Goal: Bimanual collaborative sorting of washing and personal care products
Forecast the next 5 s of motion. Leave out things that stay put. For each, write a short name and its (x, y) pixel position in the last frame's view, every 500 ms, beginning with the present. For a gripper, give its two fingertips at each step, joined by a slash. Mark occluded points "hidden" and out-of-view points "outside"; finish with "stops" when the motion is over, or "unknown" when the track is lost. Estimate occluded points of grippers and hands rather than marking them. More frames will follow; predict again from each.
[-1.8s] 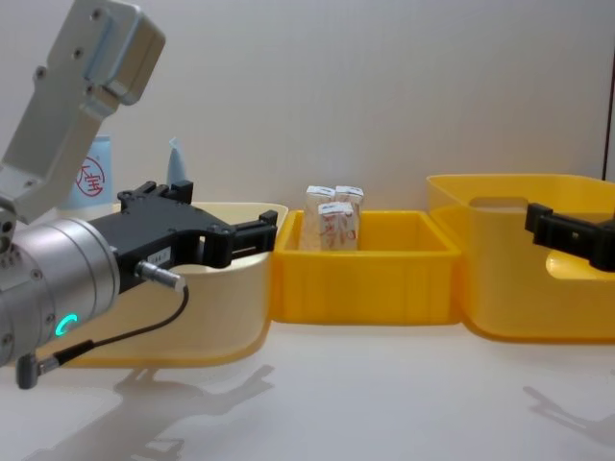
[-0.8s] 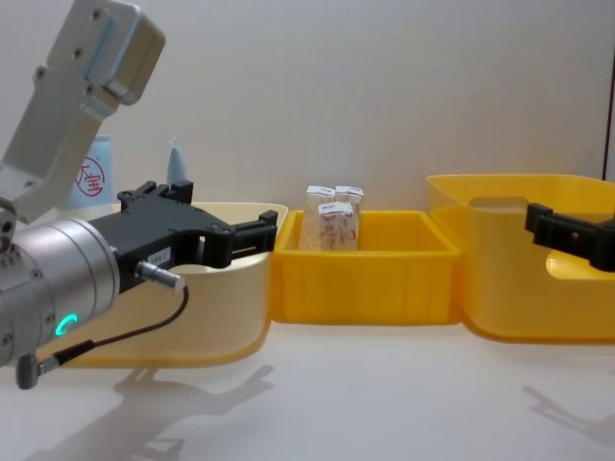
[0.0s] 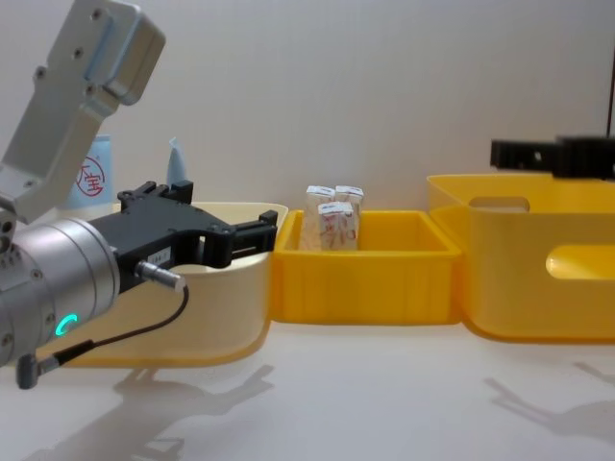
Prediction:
tissue pack with red pattern: (337, 253) (337, 253) (337, 253) (337, 253) (337, 253) (337, 253) (341, 253) (346, 253) (351, 253) (355, 253) (357, 247)
right gripper: (495, 154)/(585, 156) (453, 115)/(540, 112) (385, 131)/(470, 126) (335, 158)/(420, 150) (323, 163)/(404, 158) (312, 176)/(389, 173) (307, 194)/(383, 189) (310, 213)/(385, 205) (316, 223)/(379, 216) (325, 227)/(371, 221) (328, 222)/(369, 216)

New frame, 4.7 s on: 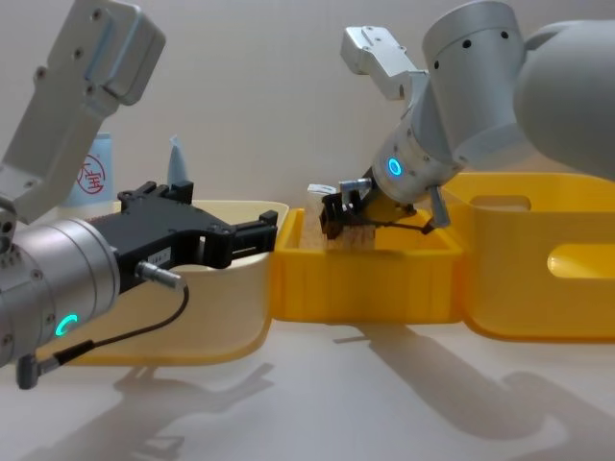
tissue pack with red pattern: (357, 253) (357, 243) (398, 199) (449, 147) (501, 94) (559, 126) (590, 181) (602, 237) (608, 265) stops
left gripper: (272, 229)/(185, 192) (272, 229)/(185, 192) (272, 229)/(185, 192) (272, 229)/(185, 192) (272, 229)/(185, 192) (272, 229)/(185, 192) (272, 229)/(185, 192) (272, 229)/(185, 192) (271, 227)/(184, 191) (250, 211)/(164, 177) (230, 199)/(147, 172)
right gripper: (328, 228)/(369, 222) (328, 218)/(369, 212) (370, 175)/(412, 170) (423, 123)/(465, 119) (476, 71)/(519, 68) (532, 101)/(576, 97) (561, 134)/(607, 130) (562, 151)/(613, 148) (554, 157)/(613, 154) stops

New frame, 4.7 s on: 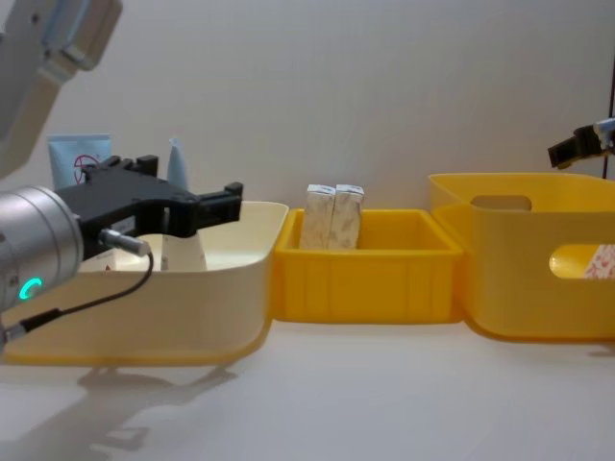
blue and white cleanser tube: (182, 231) (182, 231) (182, 231) (182, 231) (183, 231) (185, 230) (186, 230) (186, 228) (189, 179) (198, 101) (206, 44)
left gripper: (237, 201)/(151, 168) (226, 199)/(144, 174) (214, 196)/(137, 180) (210, 192)/(139, 182) (210, 187)/(153, 179) (199, 183)/(164, 181) (194, 183)/(170, 181) (194, 182)/(170, 179) (196, 133)/(172, 130) (201, 52)/(177, 51) (205, 0)/(181, 0)
right gripper: (554, 158)/(613, 155) (554, 158)/(613, 155) (554, 158)/(613, 155) (554, 158)/(613, 155) (554, 158)/(613, 155) (554, 158)/(613, 155) (554, 158)/(613, 155) (554, 158)/(613, 155) (554, 158)/(613, 155) (545, 153)/(613, 145) (508, 133)/(585, 113)

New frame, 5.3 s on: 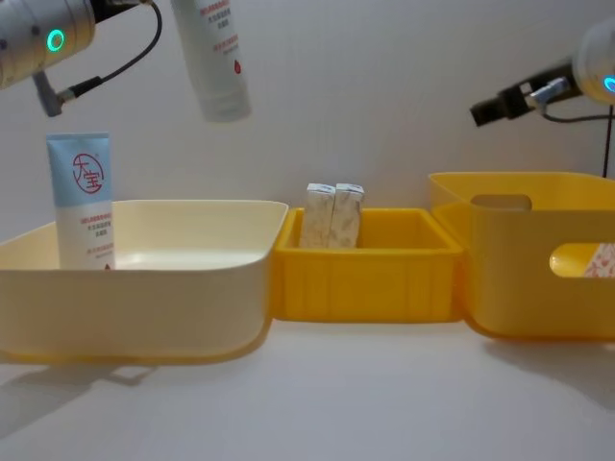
blue and white cleanser tube: (208, 27) (212, 23) (218, 15) (227, 4) (234, 12) (237, 21) (239, 26) (242, 25) (242, 23) stops
left gripper: (205, 0)/(181, 0) (208, 0)/(184, 0) (213, 0)/(189, 0) (221, 0)/(197, 0) (227, 0)/(203, 0) stops
right gripper: (475, 115)/(548, 87) (419, 94)/(486, 51) (374, 91)/(436, 43) (338, 112)/(396, 77) (283, 105)/(337, 74) (250, 96)/(302, 66) (244, 87)/(295, 56) (227, 78)/(277, 48) (219, 69)/(265, 43) (219, 65)/(255, 45) (221, 63)/(246, 48)

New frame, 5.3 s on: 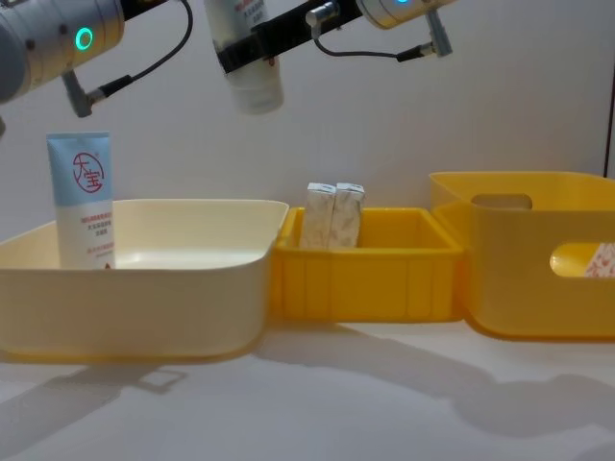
blue and white cleanser tube: (238, 20) (239, 20) (239, 21) (239, 21) (287, 10) (385, 0) (488, 0) (539, 14) (562, 58) (560, 190) (561, 278)
left gripper: (232, 0)/(208, 0) (242, 0)/(197, 0) (251, 0)/(187, 0) (261, 0)/(177, 0) stops
right gripper: (222, 62)/(244, 49) (222, 62)/(244, 49) (222, 62)/(244, 49) (222, 62)/(244, 49) (272, 53)/(293, 39) (370, 33)/(393, 21) (478, 27)/(502, 17) (532, 58)/(559, 49) (553, 98)/(583, 90) (557, 108)/(601, 103) (558, 111)/(610, 106)

